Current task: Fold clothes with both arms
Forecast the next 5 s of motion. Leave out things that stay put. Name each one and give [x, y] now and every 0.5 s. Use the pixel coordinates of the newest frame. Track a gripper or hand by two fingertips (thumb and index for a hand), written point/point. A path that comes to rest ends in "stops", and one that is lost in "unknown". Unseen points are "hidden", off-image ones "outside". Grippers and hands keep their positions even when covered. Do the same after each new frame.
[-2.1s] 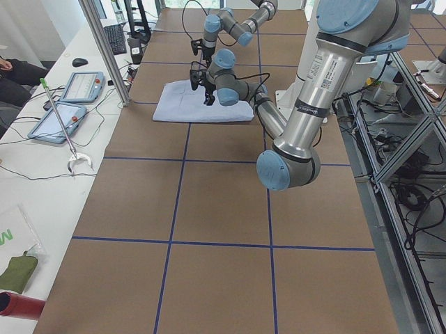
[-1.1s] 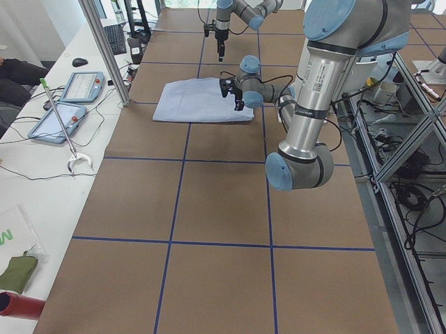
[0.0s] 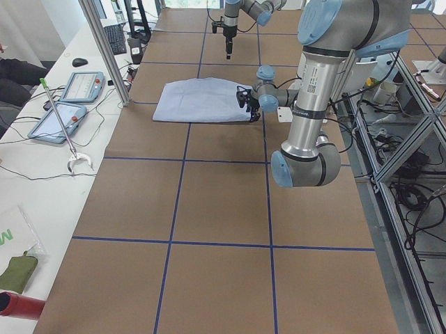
robot's left gripper: [251, 122]/[248, 112] [251, 122]/[249, 115] [251, 120]/[249, 115] [250, 117]/[250, 117] [249, 116]/[249, 116] [247, 113]/[247, 113] stops
robot's right gripper: [228, 60]/[228, 53] [228, 60]/[228, 53] [228, 60]/[228, 53] [230, 61]/[230, 54] [237, 72]/[242, 66] [243, 81]/[249, 75] [244, 87]/[250, 79] [245, 91]/[252, 83] [247, 94]/[254, 85] stops

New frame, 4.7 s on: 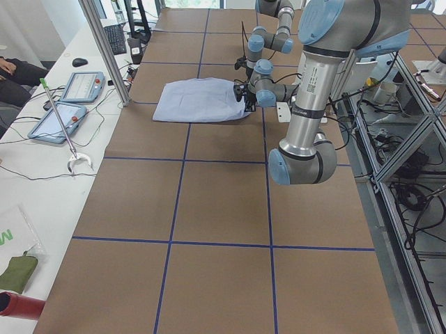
light blue shirt: [203, 102] [203, 102] [203, 102] [203, 102] [203, 102] [203, 101] [204, 101] [204, 100] [207, 100] [218, 100] [229, 101]
robot's left gripper: [246, 112]/[246, 111] [246, 112]/[246, 111] [246, 112]/[246, 112] [246, 112]/[246, 112] [246, 112]/[246, 112] [246, 112]/[246, 112] [246, 112]/[246, 112] [245, 111]/[245, 111] [248, 105]/[248, 105] [261, 98]/[261, 98] [282, 95]/[282, 95]
robot's right gripper: [247, 94]/[254, 86] [247, 95]/[254, 86] [248, 95]/[254, 87] [249, 95]/[255, 86] [249, 95]/[254, 87] [250, 94]/[254, 89] [250, 92]/[251, 91] [248, 91]/[249, 91] [251, 85]/[252, 85] [260, 79]/[261, 79] [275, 72]/[276, 71]

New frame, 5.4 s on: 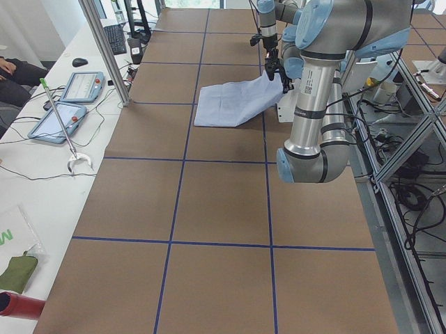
light blue shirt: [237, 101] [233, 102] [230, 103] [226, 105] [223, 106] [221, 106] stops
hand on the left: [15, 68]/[13, 74] [9, 63]/[6, 67] outside outside outside outside outside outside outside outside outside
robot's left gripper: [285, 93]/[285, 93] [269, 89]/[269, 89] [247, 93]/[247, 93] [233, 97]/[232, 96] [223, 101]/[223, 100] [216, 105]/[216, 105] [211, 110]/[211, 110] [209, 112]/[209, 112] [205, 115]/[204, 107] [200, 118]/[198, 103] [195, 119]/[194, 105]
robot's right gripper: [274, 71]/[274, 71] [258, 70]/[259, 70] [242, 69]/[242, 69] [228, 73]/[228, 73] [219, 77]/[219, 77] [211, 86]/[211, 85] [207, 91]/[207, 91] [204, 92]/[205, 92] [198, 91]/[203, 86] [203, 94]/[208, 87] [213, 103]/[214, 95]

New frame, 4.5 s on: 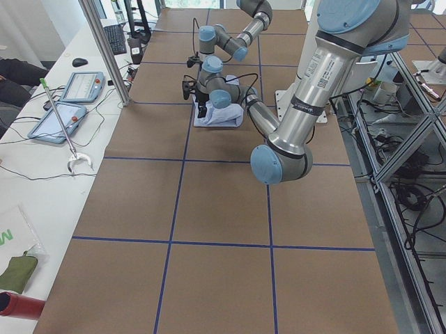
hand on the left: outside outside outside outside outside outside [5, 78]/[6, 81] [18, 78]/[21, 82] [28, 77]/[32, 82] [36, 76]/[38, 81] [41, 79]/[42, 85]
hand on the right: outside outside outside outside outside outside outside [15, 74]/[19, 78] [20, 74]/[24, 78] [29, 73]/[33, 77] [39, 73]/[43, 77]
robot's left gripper: [199, 118]/[197, 103] [195, 119]/[194, 105] [196, 121]/[194, 106] [196, 121]/[195, 107] [185, 131]/[187, 116] [164, 155]/[172, 138] [163, 195]/[174, 176] [167, 207]/[178, 186] [174, 223]/[183, 200] [190, 243]/[195, 219] [197, 251]/[200, 226]
robot's right gripper: [204, 95]/[209, 88] [213, 104]/[213, 95] [201, 108]/[200, 98] [189, 100]/[188, 90] [178, 67]/[177, 59] [184, 26]/[181, 19] [200, 4]/outside outside [222, 1]/outside [226, 3]/outside [229, 4]/outside

